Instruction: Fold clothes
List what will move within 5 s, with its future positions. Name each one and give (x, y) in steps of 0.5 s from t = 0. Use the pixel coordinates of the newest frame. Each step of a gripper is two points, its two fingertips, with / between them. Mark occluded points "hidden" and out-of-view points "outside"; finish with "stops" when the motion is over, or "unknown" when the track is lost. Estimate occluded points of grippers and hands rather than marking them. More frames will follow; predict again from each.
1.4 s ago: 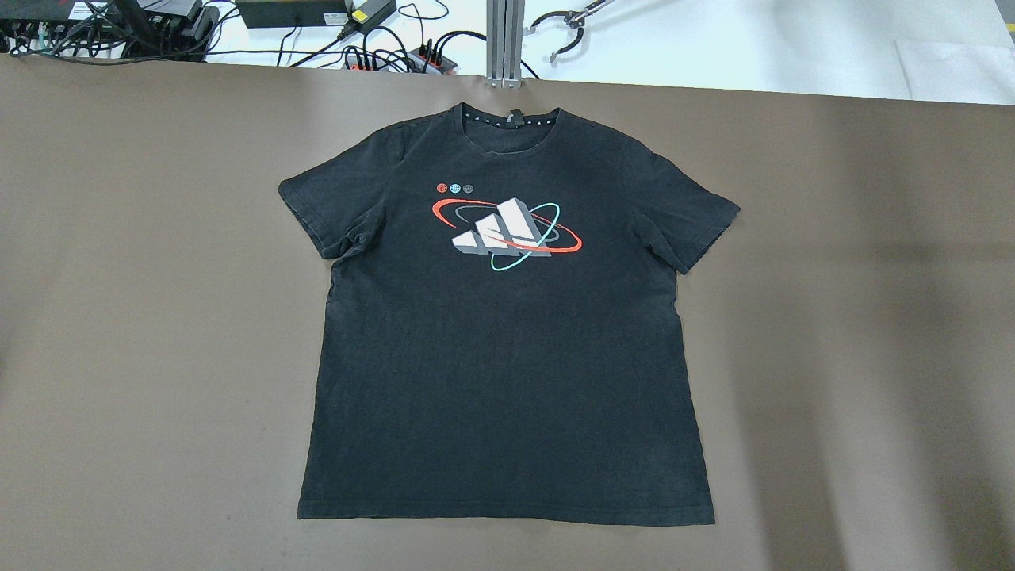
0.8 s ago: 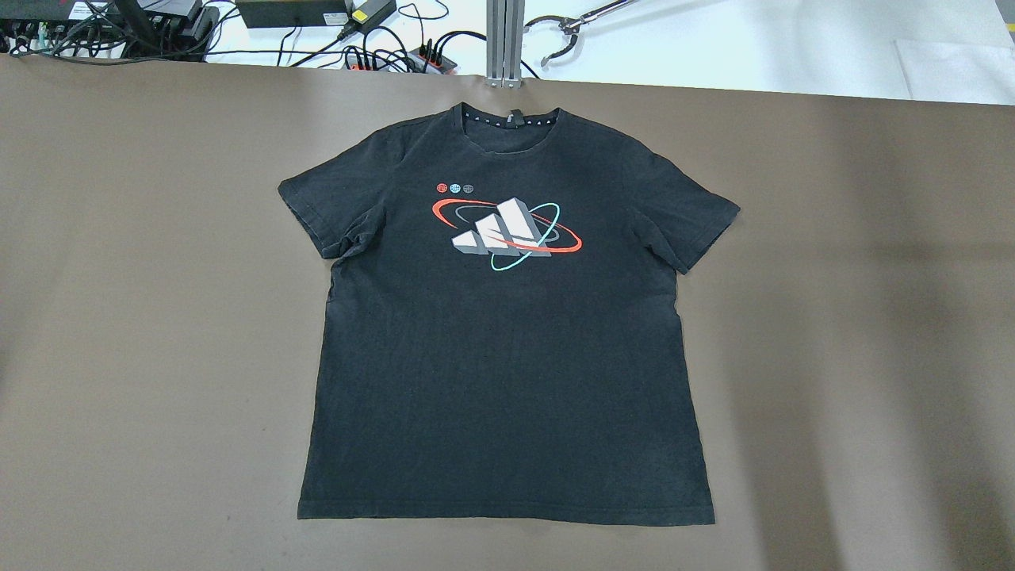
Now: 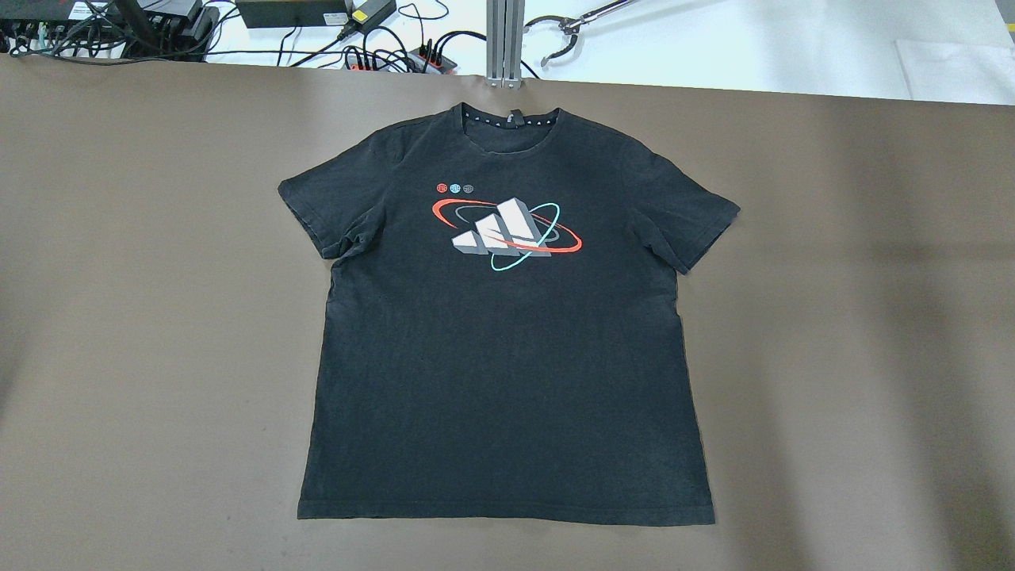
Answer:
robot's left gripper: outside outside outside outside (111, 112)/(160, 129) (204, 143)/(249, 151) (242, 164)/(285, 170) (267, 183)/(298, 188) (271, 186)/(299, 190) (277, 188)/(298, 191) (285, 194)/(299, 196)
robot's right gripper: outside outside outside (969, 211)/outside (858, 214)/(919, 198) (809, 221)/(866, 207) (800, 224)/(857, 210) (796, 230)/(852, 216) stops

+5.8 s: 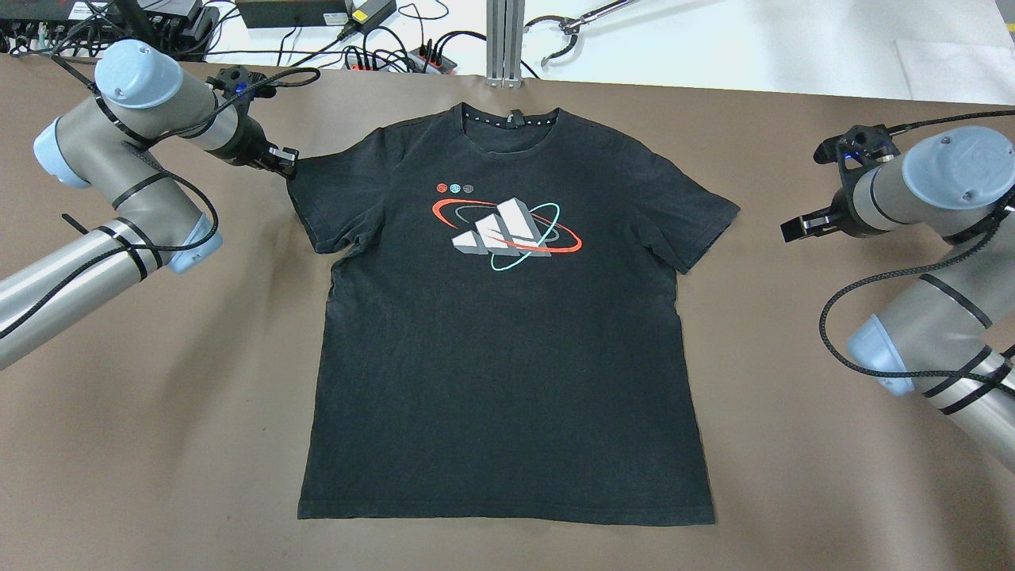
robot's left gripper: (294, 175)/(295, 175) (330, 154)/(331, 154) (410, 167)/(411, 166) (455, 189)/(456, 189) (459, 190)/(467, 189) (451, 202)/(493, 198) (448, 207)/(497, 203) (447, 208)/(495, 204) (446, 208)/(495, 204) (447, 206)/(496, 202) (431, 190)/(480, 189)
robot's right gripper: (792, 233)/(848, 218) (792, 233)/(848, 218) (789, 235)/(845, 221) (786, 238)/(841, 224) (776, 243)/(831, 228) (728, 223)/(776, 217) (707, 215)/(752, 216) (713, 216)/(740, 216) (722, 216)/(729, 216) (714, 206)/(715, 206) (647, 167)/(647, 167)

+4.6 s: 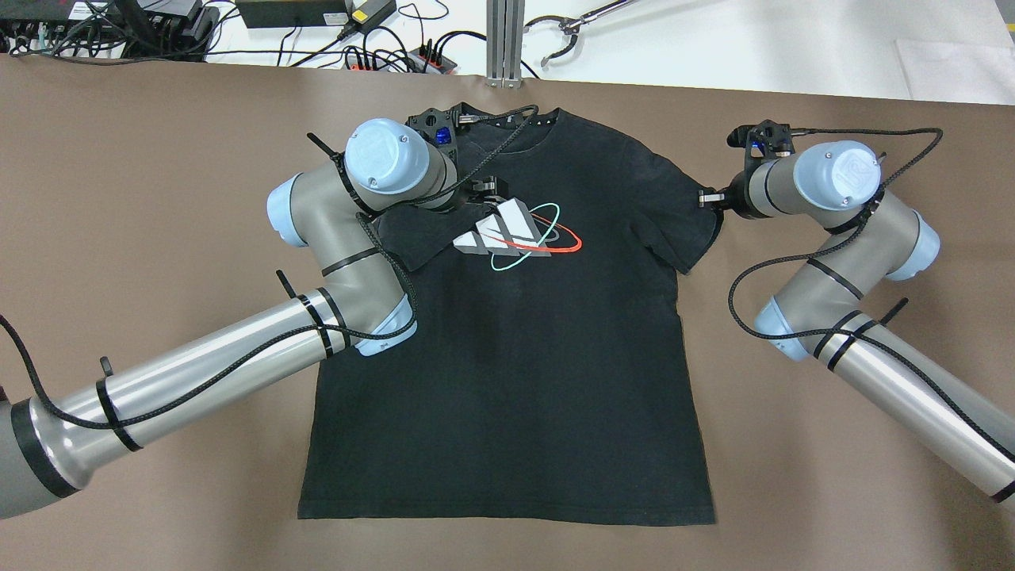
robot's left gripper: (447, 203)/(496, 199) (428, 189)/(477, 188) (418, 184)/(467, 183) (416, 173)/(465, 173) (411, 211)/(461, 208) (388, 349)/(438, 341) (345, 477)/(396, 465) (299, 511)/(350, 498) (287, 514)/(339, 502) (294, 509)/(338, 499) (318, 504)/(324, 503)
robot's right gripper: (710, 202)/(710, 202) (630, 165)/(631, 165) (547, 180)/(548, 180) (525, 189)/(545, 192) (534, 240)/(588, 247) (565, 367)/(618, 384) (587, 468)/(636, 490) (646, 484)/(691, 506) (649, 484)/(695, 506) stops

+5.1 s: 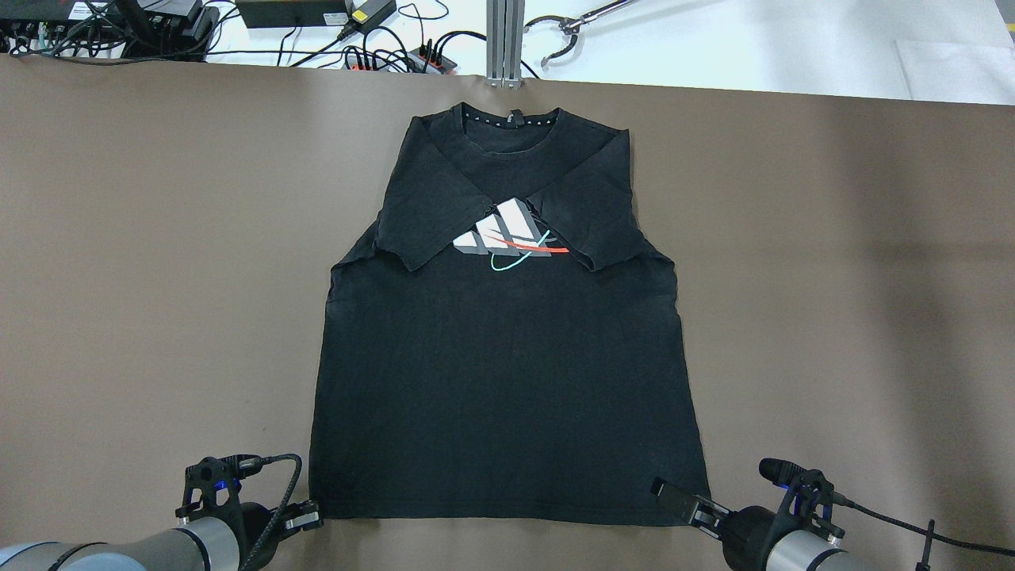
black printed T-shirt: (506, 333) (506, 333) (506, 333) (507, 331) (508, 324) (509, 303) (509, 294) (493, 381) (484, 440) (485, 412) (480, 367)
robot's left gripper: (321, 503)/(323, 503) (321, 503)/(323, 503) (323, 503)/(325, 502) (324, 501)/(326, 500) (323, 464)/(325, 463) (338, 360)/(341, 360) (318, 333)/(321, 333) (261, 503)/(264, 503) (228, 550)/(231, 550) (287, 379)/(290, 379) (291, 249)/(294, 249)
robot's right gripper: (656, 484)/(702, 505) (678, 490)/(724, 509) (683, 490)/(722, 507) (693, 496)/(694, 497) (677, 471)/(678, 471) (692, 372)/(693, 372) (683, 377)/(684, 377) outside outside (706, 461)/(707, 461) (709, 359)/(710, 360)

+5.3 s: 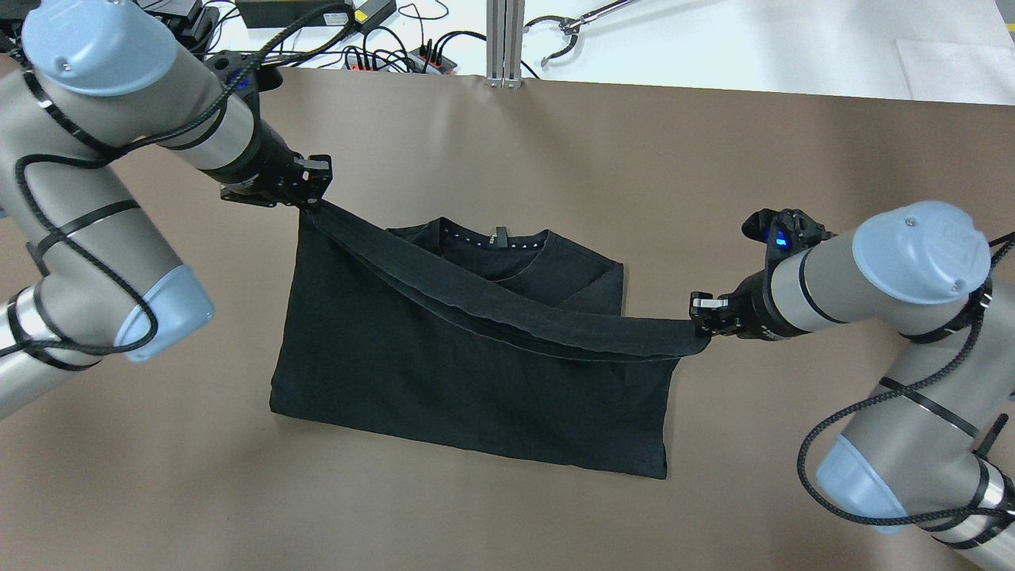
black printed T-shirt: (476, 349) (477, 337) (476, 335) (476, 335) (476, 335) (476, 335) (476, 335) (474, 333) (470, 325) (473, 295) (475, 266)
robot's left gripper: (313, 209)/(315, 209) (335, 189)/(337, 189) (314, 187)/(339, 187) (271, 216)/(322, 217) (241, 316)/(287, 324) (255, 362)/(297, 374) (268, 372)/(296, 380) (284, 374)/(286, 375) (272, 330)/(274, 331) (307, 215)/(309, 215) (372, 129)/(373, 129)
robot's right gripper: (699, 331)/(701, 331) (684, 301)/(685, 301) (669, 276)/(701, 281) (658, 271)/(712, 277) (657, 276)/(712, 281) stops

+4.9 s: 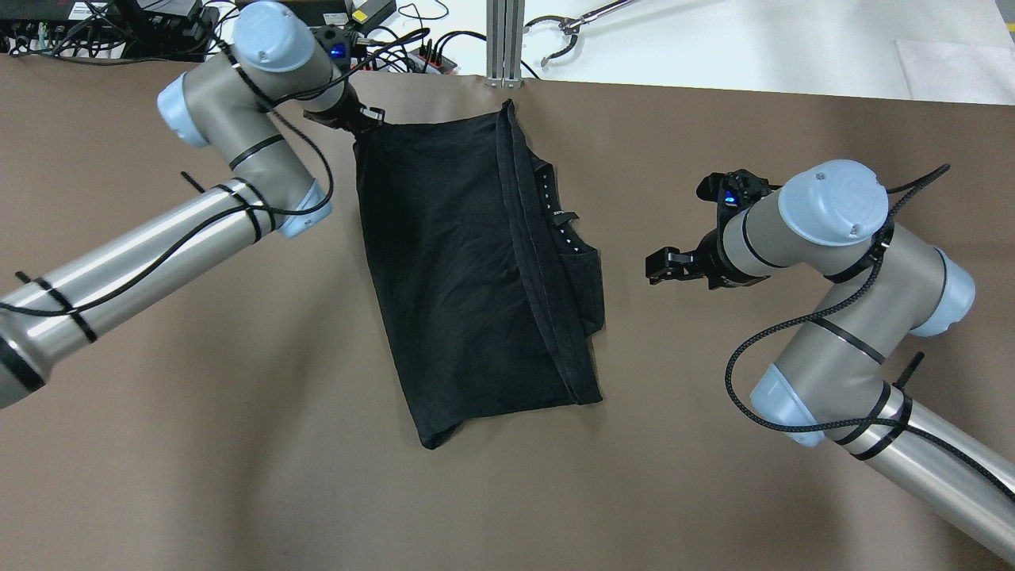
black printed T-shirt: (474, 266) (482, 265) (474, 263) (474, 263) (474, 263) (475, 264) (481, 271) (492, 293) stops
robot's left gripper: (363, 135)/(364, 135) (387, 110)/(391, 111) (336, 83)/(374, 97) (316, 93)/(361, 109) (313, 97)/(358, 113) (309, 101)/(354, 118) (309, 106)/(354, 122) (311, 112)/(356, 128) stops
robot's right gripper: (653, 278)/(707, 283) (652, 278)/(706, 283) (639, 284)/(691, 292) (586, 308)/(632, 331) (575, 322)/(607, 341) (585, 329)/(588, 331) (587, 346)/(589, 347) (591, 383)/(592, 383) (592, 384)/(594, 385) (572, 357)/(606, 366) (530, 342)/(587, 349)

